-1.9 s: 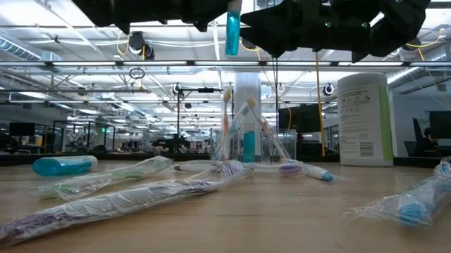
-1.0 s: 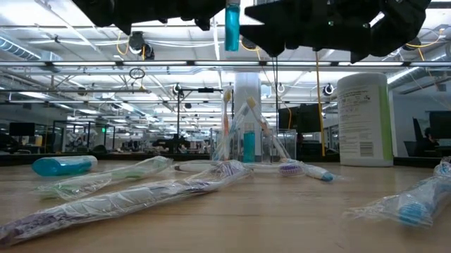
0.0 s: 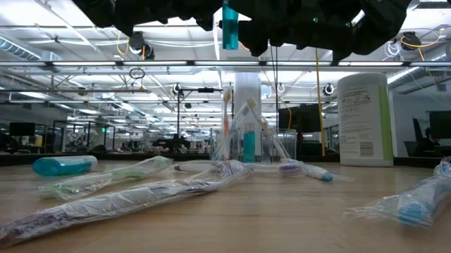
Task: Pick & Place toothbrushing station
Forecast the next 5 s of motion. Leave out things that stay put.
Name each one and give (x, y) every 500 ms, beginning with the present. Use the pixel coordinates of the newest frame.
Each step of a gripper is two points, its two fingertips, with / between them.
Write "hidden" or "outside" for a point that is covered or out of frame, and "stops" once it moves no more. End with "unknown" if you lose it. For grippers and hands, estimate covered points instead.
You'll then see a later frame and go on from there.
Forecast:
teal mouthwash bottle: (230, 20) (230, 20) (231, 20) (231, 21) (232, 22) (232, 21) (231, 26) (231, 51) (242, 74) (254, 98) (259, 114)
robot's left gripper: outside outside outside outside outside outside outside (241, 2)/outside (241, 11)/outside (241, 17)/(239, 6) (241, 17)/(239, 7)
robot's right gripper: (230, 6)/(222, 25) (231, 5)/(224, 17) (231, 8)/(225, 18) (230, 9)/(225, 17) (230, 12)/(226, 19) (230, 13)/(226, 19) (229, 15)/(225, 21) (226, 60)/(227, 63) (246, 91)/(251, 91) (253, 102)/(258, 103) (248, 99)/(254, 102)

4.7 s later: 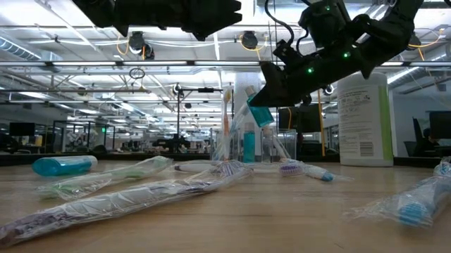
teal mouthwash bottle: (259, 107) (259, 120) (260, 132) (261, 143) stops
wrapped blue and white toothbrush: (308, 169) (308, 169) (308, 169) (308, 169) (308, 169) (308, 169) (308, 169) (308, 169) (316, 169) (313, 143) (283, 102)
robot's left gripper: (241, 17)/(239, 7) (241, 17)/(239, 7) (240, 25)/(238, 15) (240, 26)/(238, 15) (239, 28)/(237, 17) (240, 26)/(238, 14) (193, 60)/(191, 56) (186, 50)/(185, 45) (185, 53)/(185, 47) (182, 57)/(183, 50) (182, 58)/(183, 52)
robot's right gripper: (253, 104)/(259, 105) (248, 110)/(253, 112) (246, 119)/(253, 120) (244, 119)/(254, 121) (243, 102)/(252, 104) (250, 60)/(257, 71) (291, 133)/(303, 138) (300, 165)/(315, 166) (297, 168)/(303, 169) (279, 150)/(279, 151) (260, 56)/(260, 56)

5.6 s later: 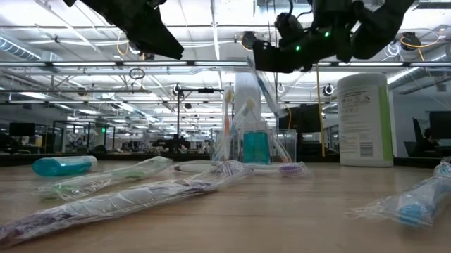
wrapped blue and white toothbrush: (264, 87) (269, 126) (273, 127) stops
robot's left gripper: (182, 58)/(183, 52) (181, 59)/(182, 53) (181, 59)/(182, 54) (180, 60)/(181, 55) (180, 60)/(181, 55) (179, 62)/(180, 55) (178, 56)/(180, 41) (137, 78)/(139, 53) outside outside outside
robot's right gripper: (259, 70)/(259, 70) (258, 98)/(258, 98) (266, 97)/(266, 97) (272, 107)/(272, 107) (271, 106)/(274, 105) (270, 76)/(279, 74) (272, 58)/(280, 56) (258, 48)/(265, 47) (259, 30)/(267, 30) stops

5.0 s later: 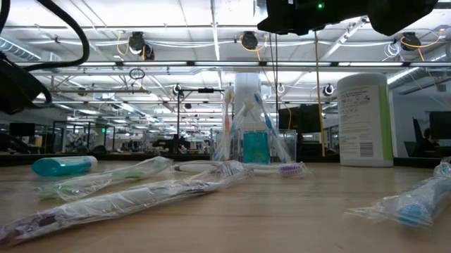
wrapped green and white toothbrush: hidden (27, 134) (119, 86) (202, 41) (214, 56) (218, 84) (221, 96) (218, 115) (215, 124) (215, 127) (215, 127)
robot's left gripper: outside outside (170, 40)/(170, 39) (209, 23)/(210, 23) (220, 51)/(221, 51) (213, 67)/(213, 67) (220, 81)/(221, 80) (217, 101)/(217, 100) (213, 112)/(216, 112) (209, 109)/(216, 108) (198, 93)/(205, 90)
robot's right gripper: (260, 27)/(267, 27) (260, 28)/(267, 28) (258, 38)/(265, 39) (259, 55)/(266, 55) (261, 61)/(268, 62) (261, 63)/(268, 63) (261, 61)/(268, 61) (261, 61)/(268, 61) (260, 60)/(267, 61) (260, 57)/(267, 58) (244, 48)/(247, 50)

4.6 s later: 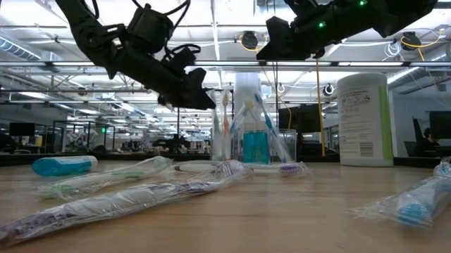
blue mouthwash bottle: (64, 166) (64, 166) (64, 166) (64, 166) (64, 166) (60, 166) (52, 166) (127, 115) (188, 59) (202, 49) (205, 50)
robot's left gripper: (208, 107)/(215, 106) (196, 93)/(203, 90) (145, 130)/(151, 128) (95, 146)/(105, 144) (79, 160)/(96, 160) (79, 169)/(90, 170) (88, 169)/(96, 169) (153, 125)/(159, 119) (212, 35)/(214, 25) (206, 41)/(211, 35) (214, 37)/(218, 31)
robot's right gripper: (260, 57)/(267, 58) (244, 47)/(247, 49) (243, 49)/(246, 53) (243, 47)/(246, 51) (242, 44)/(245, 48) (242, 44)/(245, 48) (242, 44)/(245, 48) (242, 44)/(245, 48) (239, 40)/(241, 51) (224, 42)/(231, 56) (213, 44)/(222, 58)

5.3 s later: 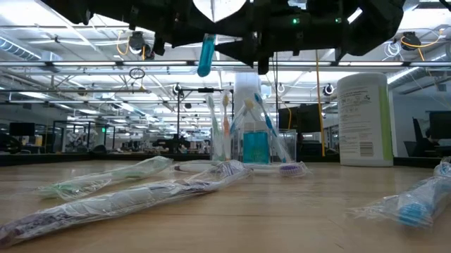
blue mouthwash bottle: (207, 51) (209, 47) (210, 46) (211, 47) (211, 47) (211, 51) (212, 61) (231, 84) (249, 101) (251, 100) (230, 131)
robot's left gripper: (214, 35)/(219, 29) (219, 27)/(223, 20) (220, 25)/(224, 17) (220, 25)/(224, 17) (220, 25)/(224, 17) (220, 25)/(224, 18) (219, 30)/(225, 17) (217, 38)/(224, 26) (216, 39)/(223, 27) stops
robot's right gripper: (211, 31)/(217, 48) (211, 32)/(217, 49) (211, 35)/(216, 49) (211, 36)/(214, 47) (211, 36)/(214, 47) (211, 39)/(214, 50) (212, 53)/(216, 62) (230, 80)/(235, 85) (244, 91)/(250, 92) (247, 91)/(253, 95) (243, 91)/(248, 94)

